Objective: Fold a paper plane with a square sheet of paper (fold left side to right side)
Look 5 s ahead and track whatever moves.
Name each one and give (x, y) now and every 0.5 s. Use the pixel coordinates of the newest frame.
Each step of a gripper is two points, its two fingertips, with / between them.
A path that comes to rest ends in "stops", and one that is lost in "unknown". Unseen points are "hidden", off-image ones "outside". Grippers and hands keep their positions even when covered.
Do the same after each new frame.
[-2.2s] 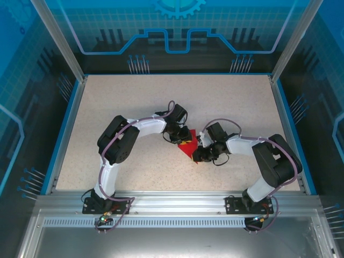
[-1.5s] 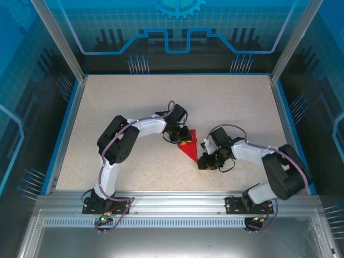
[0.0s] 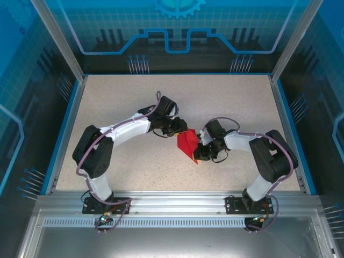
robot's left gripper: (181, 133)/(186, 131) (191, 145)/(194, 144) (194, 146)/(197, 145) (192, 146)/(195, 145) (189, 139)/(192, 138) (187, 132)/(190, 130) (175, 122)/(179, 120) (190, 133)/(194, 132) (189, 136)/(192, 135) stops
robot's right gripper: (194, 159)/(195, 159) (194, 159)/(195, 159) (194, 159)/(195, 159) (194, 160)/(195, 160) (195, 160)/(195, 160) (193, 158)/(193, 158) (193, 158)/(193, 158) (193, 158)/(193, 158) (193, 158)/(194, 158) (197, 157)/(197, 157) (190, 148)/(191, 148)

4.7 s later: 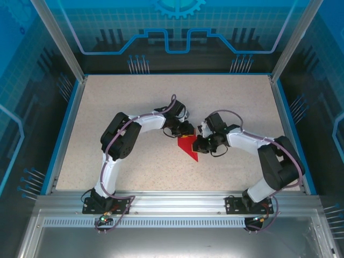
robot's left gripper: (189, 136)/(192, 135) (189, 136)/(192, 135) (189, 136)/(192, 135) (189, 136)/(192, 135) (189, 136)/(192, 135) (189, 136)/(192, 135) (188, 136)/(192, 135) (186, 133)/(192, 132) (178, 124)/(186, 121) (180, 134)/(186, 130) (186, 132)/(188, 131)
robot's right gripper: (193, 150)/(193, 150) (190, 148)/(190, 148) (192, 149)/(192, 149) (198, 157)/(198, 157) (196, 152)/(197, 152) (190, 148)/(191, 149) (196, 156)/(196, 156) (203, 161)/(207, 162) (206, 145)/(214, 146) (208, 145)/(217, 146) (209, 144)/(218, 146)

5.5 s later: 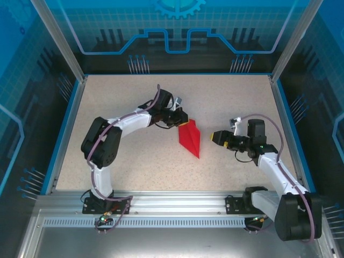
red folded paper: (190, 137) (191, 120) (192, 110) (193, 110) (193, 115) (193, 124) (192, 131) (189, 137) (188, 139) stops
robot's left gripper: (188, 122)/(189, 121) (187, 101)/(187, 101) (189, 95)/(189, 95) (189, 95)/(190, 95) (184, 98)/(188, 96) (141, 111)/(154, 107) (121, 122)/(136, 117) (120, 125)/(135, 119) (140, 138)/(154, 132) (171, 142)/(181, 135) (183, 136)/(187, 133)
robot's right gripper: (210, 137)/(217, 140) (208, 126)/(213, 128) (194, 125)/(196, 125) (195, 125)/(195, 124) (198, 130)/(198, 130) (205, 133)/(205, 133) (198, 137)/(198, 137) (193, 151)/(195, 144) (193, 157)/(205, 146) (200, 146)/(213, 145) (206, 145)/(213, 146)

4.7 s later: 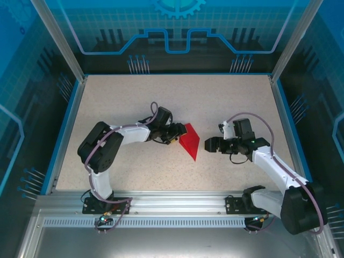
red folded paper: (189, 140) (190, 141) (191, 144) (192, 142) (193, 146) (194, 149) (195, 151) stops
robot's left gripper: (177, 139)/(185, 133) (186, 135)/(187, 135) (187, 139)/(187, 139) (189, 137)/(189, 137) (188, 141)/(189, 140) (175, 135)/(181, 134) (187, 160)/(195, 163) (193, 159)/(202, 163) (189, 159)/(197, 164) (189, 160)/(194, 163) (190, 161)/(193, 163)
robot's right gripper: (204, 146)/(214, 147) (207, 142)/(213, 143) (203, 137)/(207, 138) (199, 136)/(202, 137) (200, 138)/(200, 138) (201, 140)/(201, 140) (202, 142)/(202, 142) stops

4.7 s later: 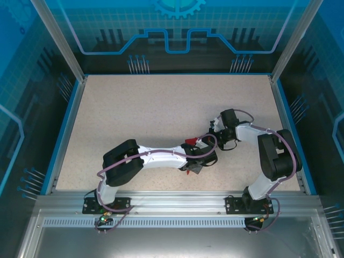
red folded paper: (195, 152) (195, 153) (194, 152) (193, 150) (192, 150) (193, 151) (192, 150) (188, 148) (185, 147) (183, 147) (182, 146)
robot's left gripper: (190, 161)/(193, 163) (190, 161)/(195, 165) (189, 163)/(196, 167) (187, 165)/(194, 169) (186, 168)/(191, 170) (188, 168)/(190, 169) (188, 168)/(189, 169) (186, 166)/(186, 166) (185, 164)/(185, 164) stops
robot's right gripper: (201, 144)/(201, 144) (201, 145)/(201, 145) (201, 145)/(201, 145) (200, 144)/(200, 144) (200, 144)/(200, 144) (200, 144)/(200, 144) (201, 136)/(206, 140) (205, 142)/(211, 146) (192, 148)/(198, 150) (185, 147)/(190, 149) (184, 148)/(187, 149)

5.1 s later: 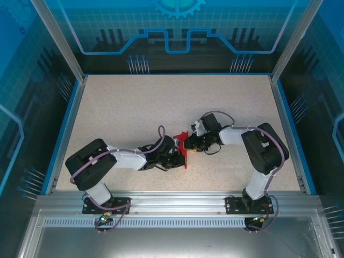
robot's left gripper: (185, 162)/(185, 162) (183, 162)/(186, 162) (171, 151)/(175, 149) (174, 147)/(178, 145) (175, 146)/(179, 144) (177, 146)/(181, 144) (178, 146)/(180, 144) (179, 145)/(179, 145) (177, 146)/(177, 146) stops

